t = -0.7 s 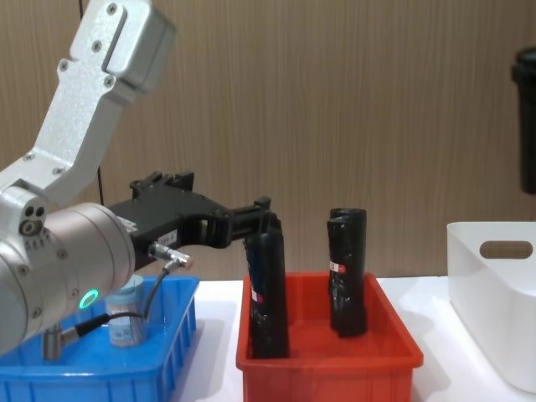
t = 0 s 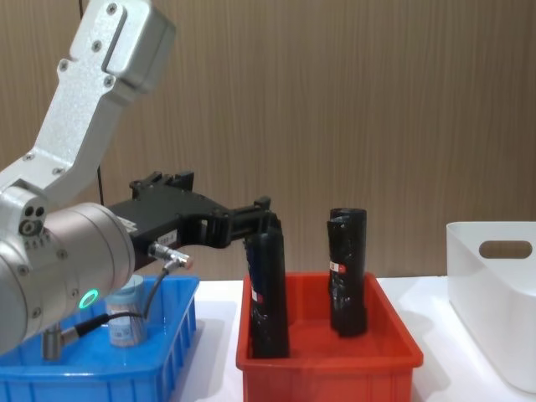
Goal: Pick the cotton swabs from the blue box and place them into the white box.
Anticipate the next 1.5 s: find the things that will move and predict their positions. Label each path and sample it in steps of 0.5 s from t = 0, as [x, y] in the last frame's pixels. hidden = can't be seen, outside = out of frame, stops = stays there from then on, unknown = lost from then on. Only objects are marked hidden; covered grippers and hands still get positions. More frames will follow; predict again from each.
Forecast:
black cup: hidden [534, 276] [534, 312] [534, 312]

